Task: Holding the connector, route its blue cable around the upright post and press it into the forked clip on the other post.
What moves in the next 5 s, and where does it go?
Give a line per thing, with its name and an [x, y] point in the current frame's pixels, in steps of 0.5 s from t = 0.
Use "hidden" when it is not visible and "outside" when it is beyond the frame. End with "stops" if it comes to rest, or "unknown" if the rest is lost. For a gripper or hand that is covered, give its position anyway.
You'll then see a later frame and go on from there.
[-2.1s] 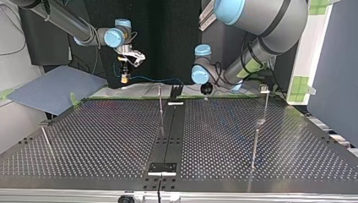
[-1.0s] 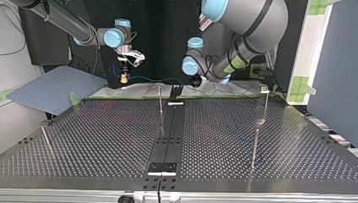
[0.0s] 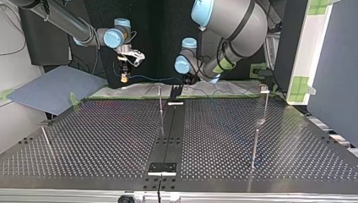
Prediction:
robot's left gripper: [187, 86] [185, 83] [179, 83] [178, 88] [180, 85] [179, 86] [177, 90] [169, 84] [171, 83] [174, 83] [170, 85]
robot's right gripper: [126, 78] [126, 79] [126, 79] [125, 79] [124, 81] [130, 81] stops

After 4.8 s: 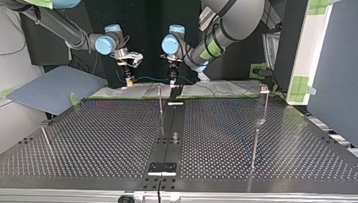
thin blue cable with connector: [201, 86] [199, 87] [199, 87] [198, 88] [198, 89] [197, 90] [197, 90] [197, 91] [197, 93] stops
robot's left gripper: [172, 84] [169, 85] [168, 84] [169, 83] [168, 86] [168, 87] [169, 86] [169, 88] [168, 92] [168, 96] [169, 95]
robot's right gripper: [131, 82] [131, 81] [129, 81] [128, 82] [128, 83] [127, 84] [127, 84] [126, 85] [125, 88] [123, 91] [122, 91]

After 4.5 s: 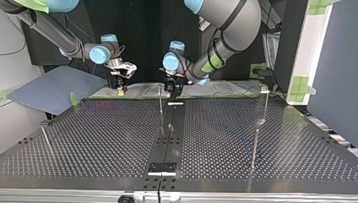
robot's left gripper: [168, 96] [169, 95] [171, 91] [167, 87] [168, 90] [167, 88] [165, 85] [163, 85] [164, 85] [164, 84] [170, 82]

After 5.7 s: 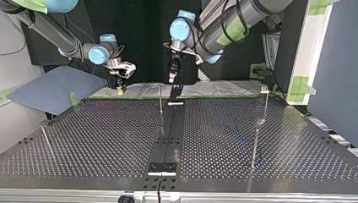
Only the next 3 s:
robot's left gripper: [171, 78] [173, 74] [177, 70] [186, 62] [194, 48] [194, 45] [191, 48]

